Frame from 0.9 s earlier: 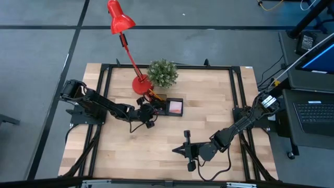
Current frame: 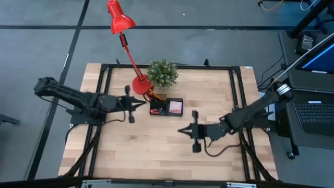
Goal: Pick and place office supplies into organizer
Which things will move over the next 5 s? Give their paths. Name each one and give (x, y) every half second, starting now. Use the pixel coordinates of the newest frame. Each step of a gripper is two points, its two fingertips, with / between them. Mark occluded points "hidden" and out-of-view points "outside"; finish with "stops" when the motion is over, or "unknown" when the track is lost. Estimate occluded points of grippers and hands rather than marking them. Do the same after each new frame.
robot's left gripper: (147, 102)/(147, 102) (133, 98)/(133, 98) (130, 98)/(130, 98) (132, 97)/(132, 97) stops
robot's right gripper: (178, 133)/(178, 133) (180, 126)/(180, 126) (189, 112)/(189, 112) (195, 113)/(195, 113) (199, 113)/(199, 113) (199, 114)/(199, 113) (199, 114)/(199, 113) (207, 116)/(207, 115) (213, 123)/(213, 122) stops

